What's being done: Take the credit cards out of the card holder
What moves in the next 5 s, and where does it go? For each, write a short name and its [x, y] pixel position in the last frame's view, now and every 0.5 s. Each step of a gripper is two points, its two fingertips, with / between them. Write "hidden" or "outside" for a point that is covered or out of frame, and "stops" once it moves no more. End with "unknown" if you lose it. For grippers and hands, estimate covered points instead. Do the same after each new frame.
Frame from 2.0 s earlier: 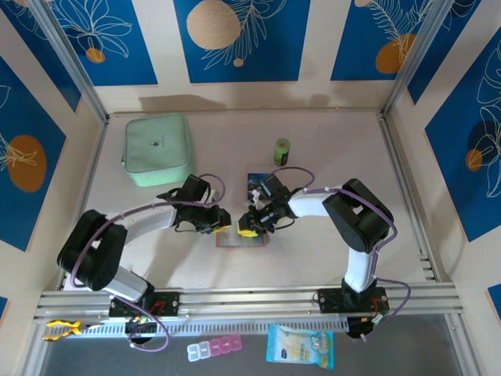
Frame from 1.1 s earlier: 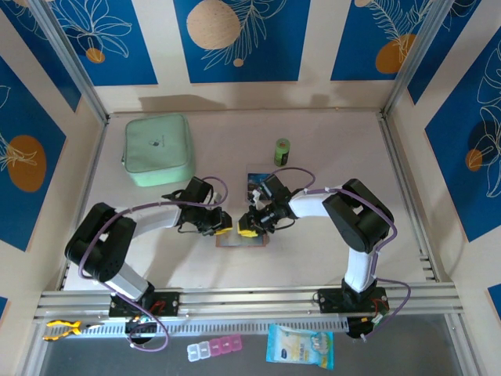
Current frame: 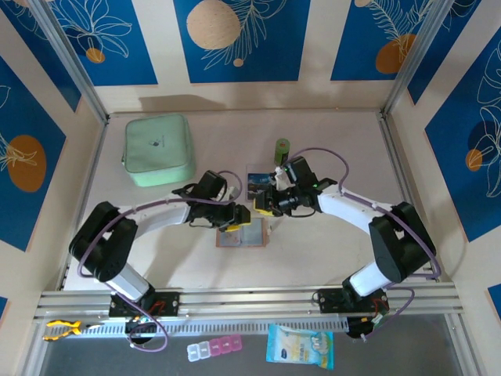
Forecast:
robot's left gripper: [241, 226]/[251, 223] [248, 232]/[260, 228] [246, 230]/[258, 226] [228, 224]/[236, 220] [223, 227]/[225, 226] [222, 232]/[223, 231] stops
robot's right gripper: [258, 201]/[263, 204] [268, 199]/[273, 202] [267, 200]/[272, 203] [252, 210]/[257, 212] [242, 219]/[246, 220] [241, 223]/[244, 224] [239, 223]/[244, 225] [236, 223]/[240, 225] [239, 224]/[243, 225] [241, 224]/[246, 225] [244, 224]/[248, 225]

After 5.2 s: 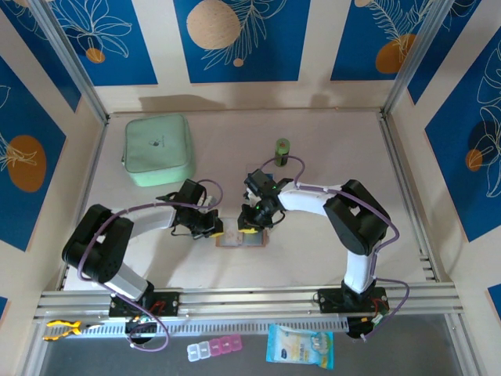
white patterned credit card: [230, 232] [231, 232] [231, 232] [232, 232] [232, 232] [233, 232] [234, 232] [234, 232] [233, 231] [239, 228] [245, 225]
robot's right gripper: [245, 223]/[249, 224] [245, 220]/[249, 221] [242, 221]/[246, 222] [243, 224]/[248, 225] [244, 224]/[249, 225] [245, 225]/[249, 226] [246, 223]/[251, 225] [244, 224]/[249, 226] [244, 223]/[246, 224] [246, 223]/[247, 223] [254, 217]/[255, 217]

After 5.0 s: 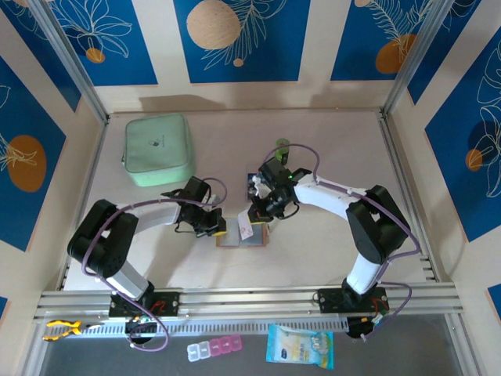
white patterned credit card: [245, 225] [252, 204] [257, 186] [262, 168] [263, 164] [262, 166] [261, 167] [261, 168] hidden [261, 168] [261, 168]
robot's left gripper: [226, 231]/[226, 231] [225, 232]/[227, 231] [220, 232]/[227, 229] [217, 231]/[226, 228] [214, 233]/[223, 230] [214, 233]/[223, 230] [215, 232]/[221, 230] [218, 230]/[220, 229] [218, 231]/[218, 231] [215, 234]/[216, 234] [215, 233]/[215, 233]
robot's right gripper: [255, 216]/[255, 216] [263, 195]/[263, 195] [274, 166]/[274, 166] [275, 154]/[275, 153] [277, 159]/[277, 159] [274, 159]/[276, 155] [268, 158]/[271, 157] [262, 191]/[262, 191] [243, 207]/[244, 207] [235, 218]/[237, 219] [232, 228]/[237, 229]

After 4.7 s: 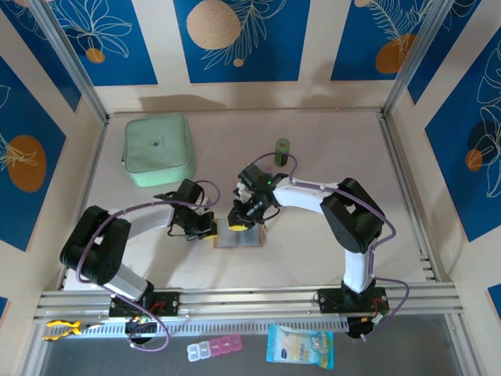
robot's left gripper: [215, 234]/[215, 234] [215, 233]/[215, 233] [215, 233]/[215, 233] [215, 234]/[215, 233] [215, 233]/[215, 233] [215, 234]/[215, 233] [215, 233]/[215, 233] [214, 233]/[215, 233] [218, 228]/[220, 227] [223, 230]/[229, 227] [227, 231]/[231, 229]

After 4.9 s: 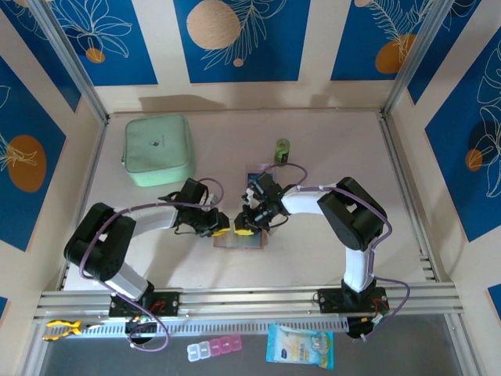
robot's left gripper: [226, 230]/[230, 228] [228, 230]/[233, 228] [236, 224]/[245, 220] [246, 229]/[256, 225] [240, 223]/[250, 219] [224, 223]/[227, 222] [222, 231]/[223, 231] [218, 231]/[219, 231] stops
robot's right gripper: [238, 225]/[242, 227] [240, 221]/[245, 222] [253, 208]/[258, 209] [264, 200]/[269, 201] [260, 206]/[264, 208] [244, 215]/[247, 216] [238, 220]/[242, 221] [236, 224]/[240, 225] [235, 225]/[238, 226] [235, 225]/[240, 226] [239, 223]/[244, 224]

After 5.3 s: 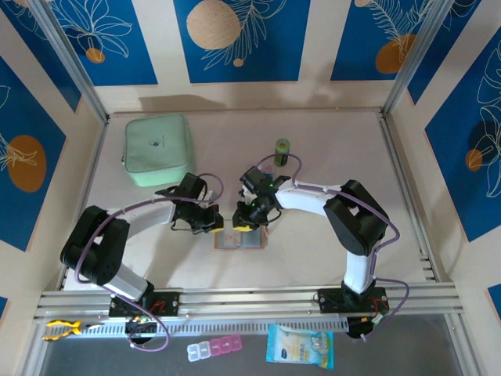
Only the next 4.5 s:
white patterned credit card: [232, 233] [232, 233] [232, 233] [232, 233] [232, 233] [231, 233] [231, 233] [235, 233] [239, 233] [244, 233]
robot's right gripper: [239, 221]/[244, 222] [241, 221]/[245, 222] [242, 225]/[246, 226] [242, 226]/[244, 227] [247, 225]/[247, 225] [242, 225]/[245, 227] [240, 226]/[243, 227] [241, 225]/[242, 225] [248, 225]/[250, 225] [252, 221]/[253, 222]

